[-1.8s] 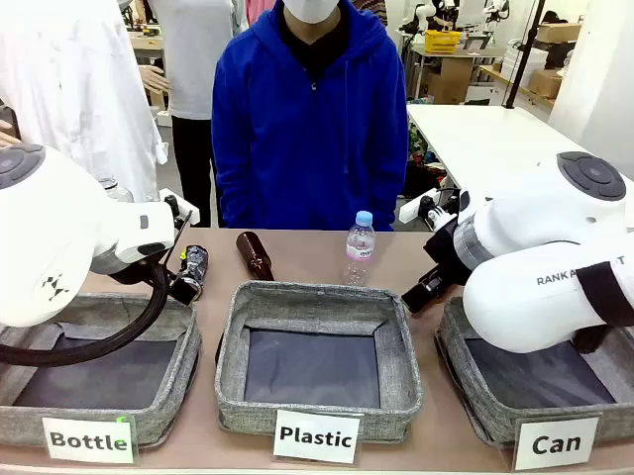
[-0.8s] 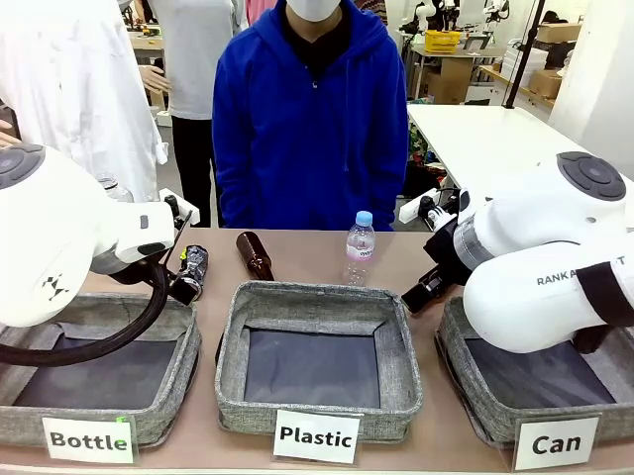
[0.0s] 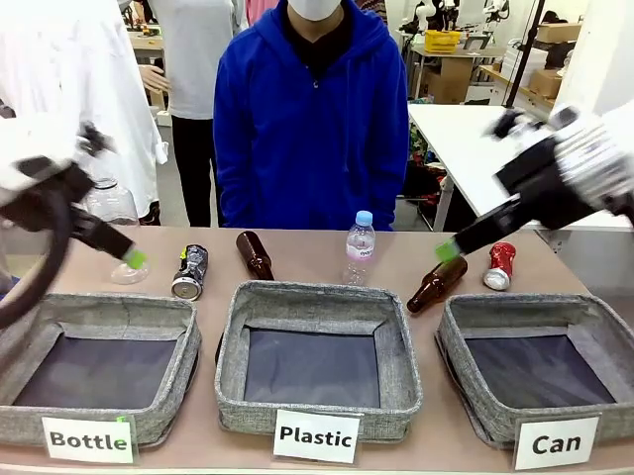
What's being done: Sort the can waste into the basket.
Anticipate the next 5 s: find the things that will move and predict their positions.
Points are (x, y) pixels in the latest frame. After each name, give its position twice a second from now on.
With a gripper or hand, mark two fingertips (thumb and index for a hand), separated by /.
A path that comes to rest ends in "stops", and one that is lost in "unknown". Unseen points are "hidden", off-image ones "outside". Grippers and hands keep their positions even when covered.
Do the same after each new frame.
small water bottle with blue cap: (360, 251) (360, 251) (360, 251) (360, 251) (360, 251) (360, 251) (362, 249) (352, 289) (339, 346) (340, 350) (342, 354)
hand on the right: outside outside outside outside (369, 222)/(387, 251) (355, 237)/(374, 256) (355, 237)/(366, 253) (348, 264)/(351, 279) (331, 309)/(328, 320) outside outside
robot's left gripper: (137, 265)/(105, 246) outside outside outside outside (152, 252)/(107, 261) (168, 257)/(122, 265) (201, 247)/(155, 254) (140, 248)/(102, 261) (202, 263)/(158, 268) (206, 265)/(162, 264)
robot's right gripper: (468, 237)/(439, 251) (602, 211)/(603, 181) outside outside outside stops

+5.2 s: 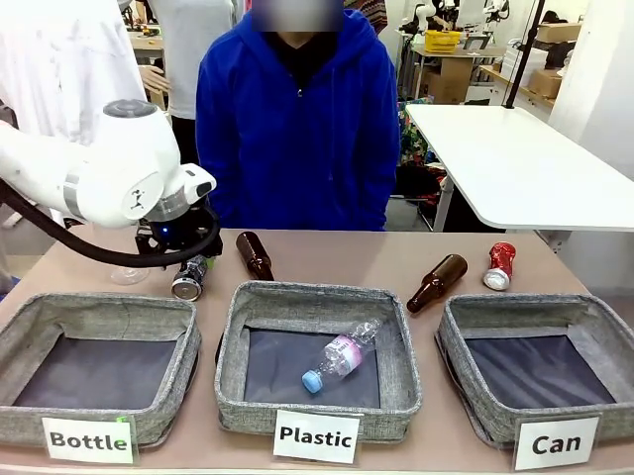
small water bottle with blue cap: (343, 355) (350, 359) stops
crushed black can: (190, 273) (190, 273) (191, 274) (191, 274) (190, 248) (146, 255) (65, 244) (57, 230) hidden hidden hidden
brown glass bottle: (438, 283) (438, 283) (438, 283) (438, 283) (437, 283) (390, 248) (320, 200) (276, 216) (214, 275) (152, 334) (118, 361)
hand on the left: outside outside outside outside outside (278, 209)/(272, 228) (312, 185)/(309, 216) (289, 204)/(282, 233) (228, 258)/(213, 284) (166, 312)/(144, 334) (230, 249)/(216, 262)
hand on the right: outside outside outside (364, 213)/(364, 221) (430, 265)/(450, 272) (388, 237)/(404, 253) (330, 192)/(330, 212) (321, 191)/(319, 205) (329, 197)/(328, 209) (337, 204)/(337, 213) (333, 209)/(335, 221)
robot's left gripper: (209, 267)/(166, 267) (208, 278)/(183, 278) (199, 281)/(183, 280) (200, 280)/(182, 279) (204, 253)/(184, 251) (170, 273)/(159, 267) (91, 270)/(85, 261) (18, 211)/(20, 203) outside outside outside

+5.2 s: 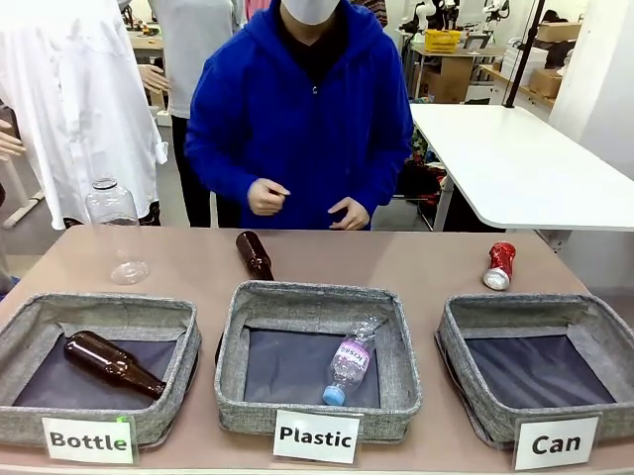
small water bottle with blue cap: (353, 360) (353, 360) (353, 360) (353, 360) (353, 360) (353, 360) (353, 360) (353, 360) (359, 364) (365, 367) (364, 367)
crushed black can: hidden (87, 217) (201, 237) (314, 257) (423, 275) (526, 288) (544, 298) (511, 368) stops
brown glass bottle: (113, 363) (103, 372) (98, 376) (94, 379) stops
large clear plastic bottle: (117, 232) (117, 232) (117, 232) (117, 232) (117, 232) (117, 232) (134, 233) (248, 251) (282, 296) (316, 340) (315, 346)
hand on the left: (289, 193)/(283, 200) (299, 194)/(295, 202) (285, 190)/(281, 197) (271, 186)/(267, 193) (223, 191)/(212, 194) (124, 211)/(96, 203) (157, 245)/(115, 247) (232, 242)/(209, 256) (250, 240)/(233, 260) (267, 238)/(258, 263) (278, 222)/(271, 240)
robot's left gripper: outside (95, 237)/(100, 220) (309, 290)/(309, 271) (378, 292)/(371, 276) (418, 290)/(410, 273) (528, 305)/(516, 287) (553, 321)/(526, 283) (552, 321)/(527, 285) (531, 307)/(503, 266) (510, 310)/(484, 269) (516, 308)/(489, 268)

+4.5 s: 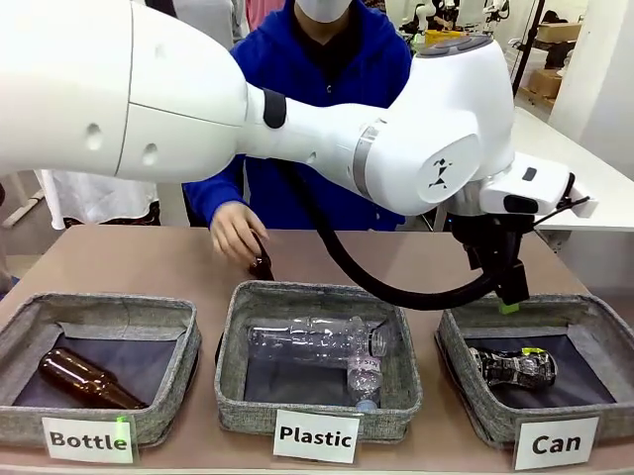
brown glass bottle: (256, 259) (256, 259) (256, 259) (256, 259) (256, 259) (256, 259) (256, 260) (234, 276) (174, 317) (125, 352) (119, 357)
large clear plastic bottle: (316, 340) (315, 346) (314, 351) stops
hand on the left: (267, 238)/(258, 263) (278, 222)/(271, 240) (289, 205)/(285, 216) (296, 196)/(295, 203) (299, 198)/(298, 205) (291, 214)/(285, 223) (272, 242)/(256, 257) (244, 266)/(222, 287) (186, 302)/(160, 330) (138, 331)/(110, 363) (194, 258)/(178, 275)
robot's left gripper: (510, 310)/(484, 269) (516, 308)/(489, 268) (452, 277)/(425, 246) (297, 238)/(270, 233) (83, 225)/(85, 263) outside outside/(10, 273) outside/(7, 272) outside outside outside
robot's right gripper: outside outside outside (606, 299)/(622, 259) (607, 302)/outside outside (632, 286)/outside (632, 286)/outside (612, 288)/(616, 250) (575, 253)/(540, 248) (569, 256)/(529, 256)

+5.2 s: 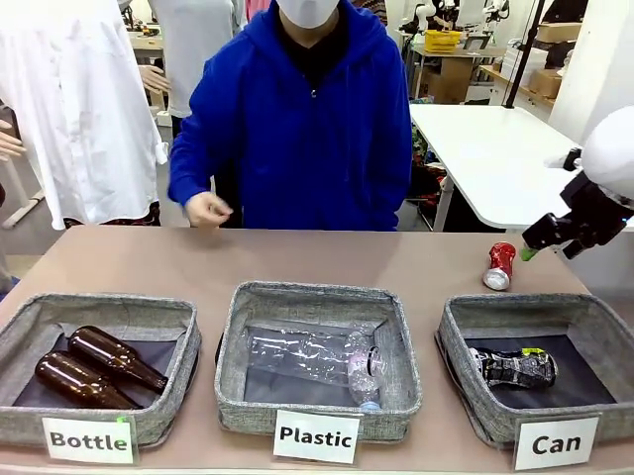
crushed red can: (499, 266) (499, 266) (499, 266) (499, 266) (499, 266) (499, 266) (499, 266) (498, 265) (502, 258) (524, 232) (571, 264)
robot's left gripper: outside outside outside/(12, 353) outside/(0, 350) stops
robot's right gripper: (564, 256)/(523, 255) (550, 241)/(506, 236) (545, 249)/(501, 246) (538, 254)/(494, 240) (533, 252)/(492, 231) (531, 265)/(490, 247) (518, 274)/(479, 258) (503, 275)/(493, 271) (502, 276)/(492, 272) (512, 251)/(512, 251) (548, 285)/(548, 285)

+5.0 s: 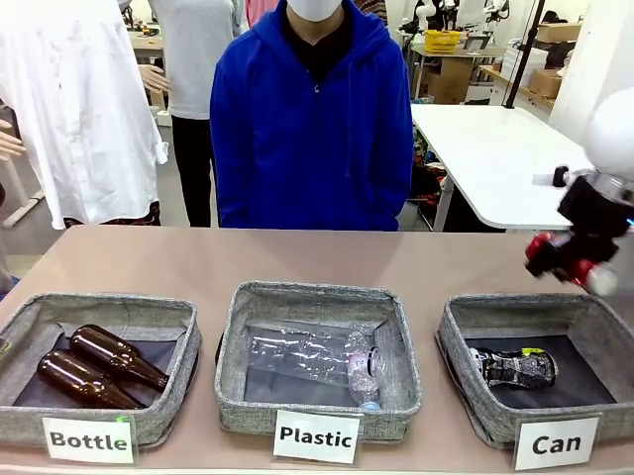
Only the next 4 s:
crushed red can: (571, 264) (609, 328) (608, 332) (608, 343) (569, 380) (565, 392) stops
robot's right gripper: (548, 285)/(548, 285) (611, 362)/(611, 362) (611, 357)/(611, 357) (589, 335)/(630, 368) (570, 323)/(594, 352) (556, 288)/(557, 285) (537, 251)/(534, 202) (531, 244)/(529, 190) (532, 247)/(530, 194)

